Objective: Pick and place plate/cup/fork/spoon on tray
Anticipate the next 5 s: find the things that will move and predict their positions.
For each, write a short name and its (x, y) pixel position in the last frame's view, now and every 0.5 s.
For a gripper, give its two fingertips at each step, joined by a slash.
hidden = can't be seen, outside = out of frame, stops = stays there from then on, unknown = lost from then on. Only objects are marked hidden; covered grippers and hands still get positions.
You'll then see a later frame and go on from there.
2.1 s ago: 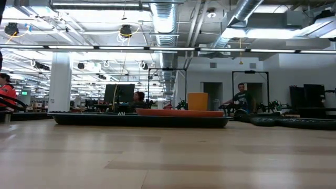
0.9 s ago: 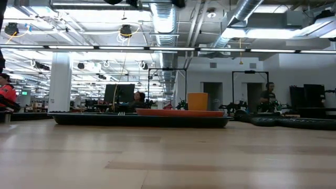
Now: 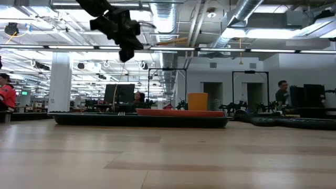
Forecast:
spoon with wooden handle: (165, 43) (138, 73) (113, 88) (97, 92) (90, 98) (81, 106) (95, 108) (96, 108) (99, 116) stops
robot's left gripper: (142, 48)/(142, 48) (128, 59)/(128, 59) (112, 70)/(112, 70) (105, 71)/(105, 71) (101, 81)/(101, 81) (95, 94)/(95, 94) (102, 96)/(102, 96) (103, 99)/(102, 98) (107, 98)/(105, 97) (148, 17)/(147, 14) outside

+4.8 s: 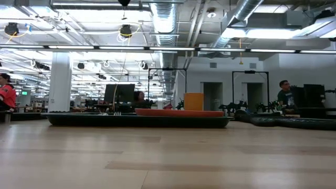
robot's left gripper: outside (141, 22)/(140, 17) outside (92, 27)/(91, 22) (92, 53)/(92, 50) stops
robot's right gripper: outside (273, 0)/(274, 14) (272, 4)/(272, 18) (268, 24)/(269, 36) (265, 48)/(268, 59) (264, 57)/(267, 67) stops

